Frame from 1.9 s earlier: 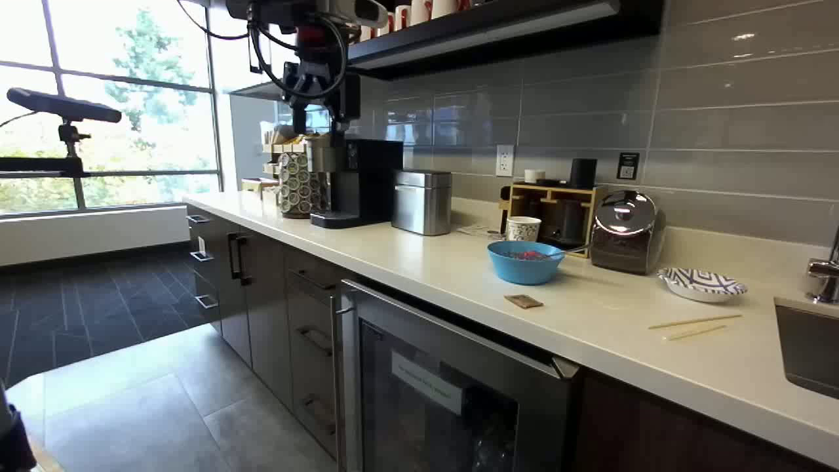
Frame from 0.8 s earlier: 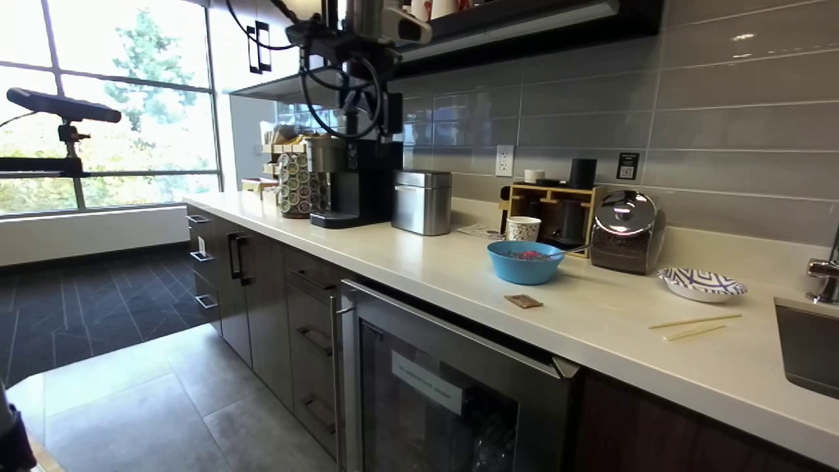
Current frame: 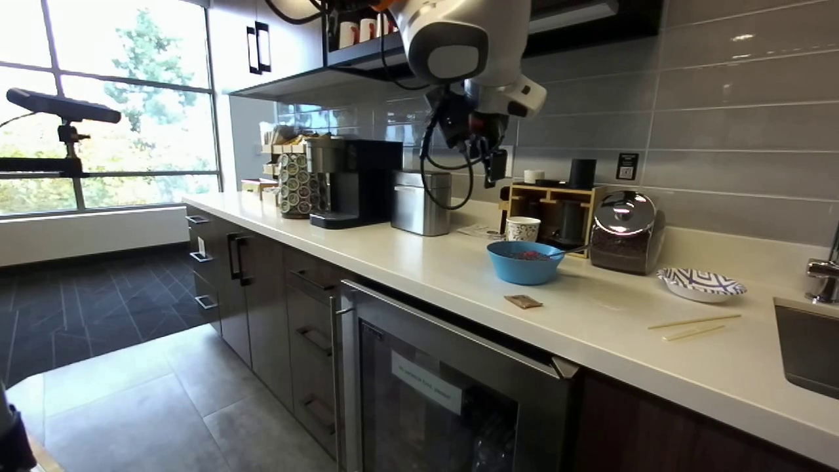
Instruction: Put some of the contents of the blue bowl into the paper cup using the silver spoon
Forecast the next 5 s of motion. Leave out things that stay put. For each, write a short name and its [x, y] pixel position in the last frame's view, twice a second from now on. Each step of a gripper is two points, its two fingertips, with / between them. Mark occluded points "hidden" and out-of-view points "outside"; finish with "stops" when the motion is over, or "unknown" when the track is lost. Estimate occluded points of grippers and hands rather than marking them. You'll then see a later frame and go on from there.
gripper: [490, 187]/[475, 160] [525, 212]/[510, 185] [527, 219]/[514, 191] [536, 245]/[525, 216] [547, 257]/[538, 230] [554, 259]/[546, 236] [556, 258]/[549, 237] [556, 258]/[549, 238] [556, 257]/[550, 239] [555, 258]/[550, 242] [555, 258]/[551, 246]

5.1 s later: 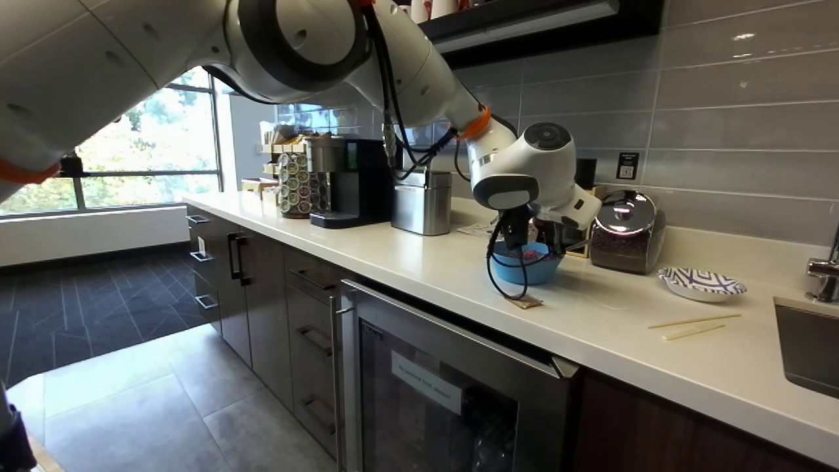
silver spoon: [554, 253] [554, 253] [554, 252] [555, 251] [556, 250] [558, 248] [562, 243] [567, 233] [567, 226] [564, 223] [563, 219]
small brown packet: [524, 302] [525, 302] [526, 302] [528, 302] [530, 302] [532, 302] [537, 303] [543, 304] stops
gripper: [555, 258]/[551, 246] [555, 258]/[552, 248] [555, 257]/[553, 251] [554, 254]/[554, 254] [554, 254]/[554, 254] [556, 252]/[556, 252] [565, 247]/[565, 247] [570, 233]/[570, 233] [568, 228]/[568, 228] [569, 220]/[569, 220] [571, 217]/[570, 217]

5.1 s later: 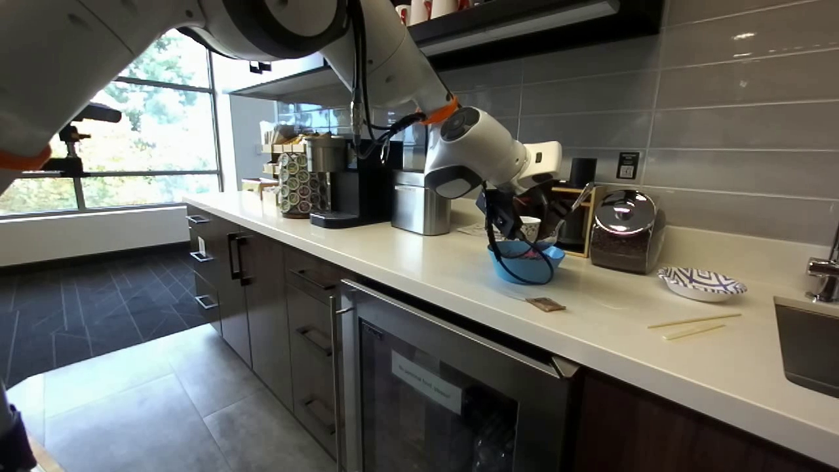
silver spoon: [564, 218] [564, 227] [563, 235] [565, 238] [567, 243] [570, 248] [569, 248] [567, 247] [566, 246] [562, 242] [556, 231]
gripper: [569, 217]/[569, 217] [570, 225]/[570, 225] [567, 234]/[567, 234] [569, 241]/[569, 241] [571, 247]/[571, 246] [572, 251]/[572, 251] [570, 249]/[570, 249] [566, 247]/[566, 247] [563, 248]/[563, 248] [562, 244]/[562, 244] [562, 225]/[562, 225]

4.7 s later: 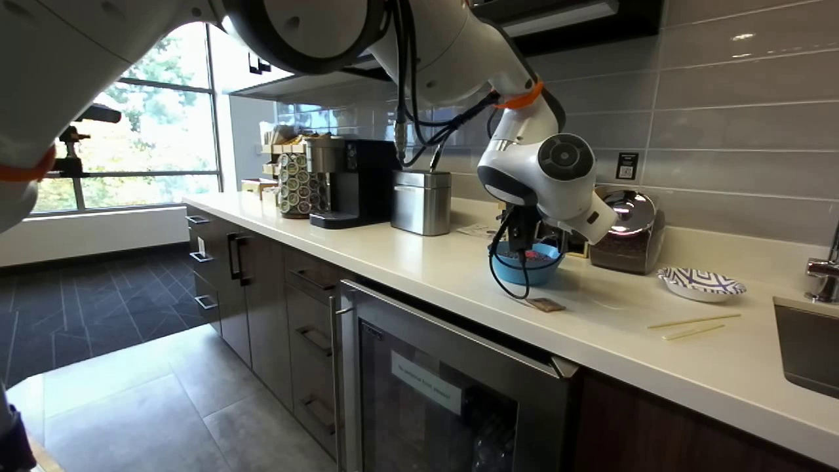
silver spoon: [560, 240] [554, 225] [548, 209] [541, 187] [538, 183] [537, 187] [537, 194] [540, 196] [545, 196] stops
gripper: [562, 237]/[562, 237] [563, 220]/[563, 220] [555, 204]/[555, 204] [536, 187]/[536, 187] [538, 180]/[538, 180] [545, 189]/[545, 188] [549, 199]/[549, 198] [551, 202]/[551, 202] [551, 201]/[551, 200] stops

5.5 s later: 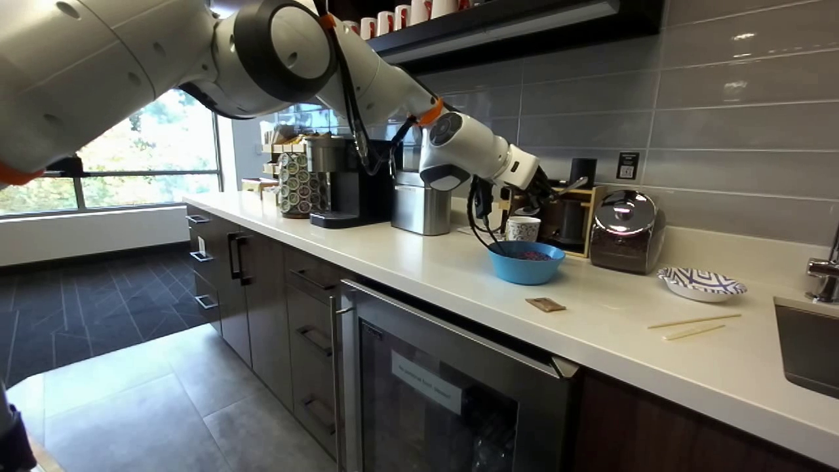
silver spoon: [552, 195] [552, 198] [552, 198] [550, 197] [549, 196] [547, 195] [542, 193] [544, 191] [543, 189] [539, 189] [538, 185]
gripper: [556, 198]/[556, 197] [555, 200]/[555, 200] [555, 200]/[555, 200] [555, 200]/[555, 200] [555, 199]/[555, 199] [551, 196]/[551, 196] [546, 193]/[546, 193] [546, 192]/[546, 192] [550, 188]/[550, 188] [545, 187]/[545, 187] [544, 182]/[544, 182]

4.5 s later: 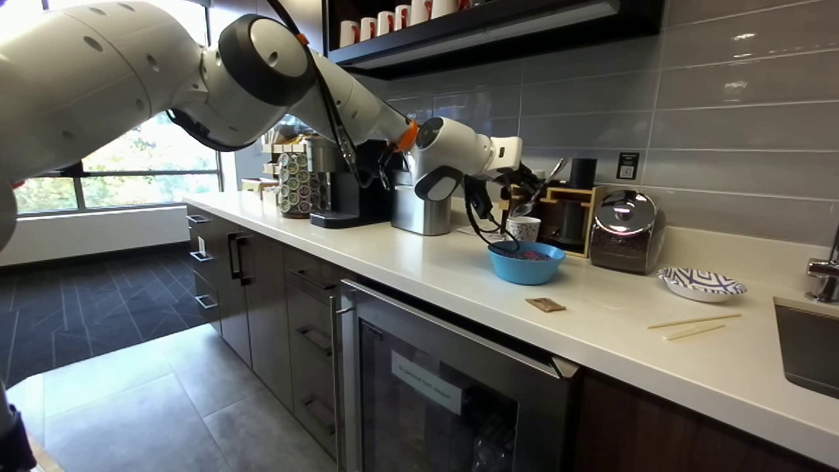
silver spoon: [539, 189] [538, 185] [539, 185] [537, 180] [537, 176] [541, 163] [543, 147] [556, 135] [585, 129] [595, 152] [594, 163]
gripper: [545, 187]/[545, 187] [544, 183]/[544, 183] [544, 182]/[544, 182] [540, 177]/[540, 177] [543, 174]/[543, 174] [545, 162]/[545, 162] [550, 146]/[550, 146] [555, 130]/[555, 130] [590, 129]/[590, 129] [594, 155]/[594, 154] [596, 166]/[596, 166]

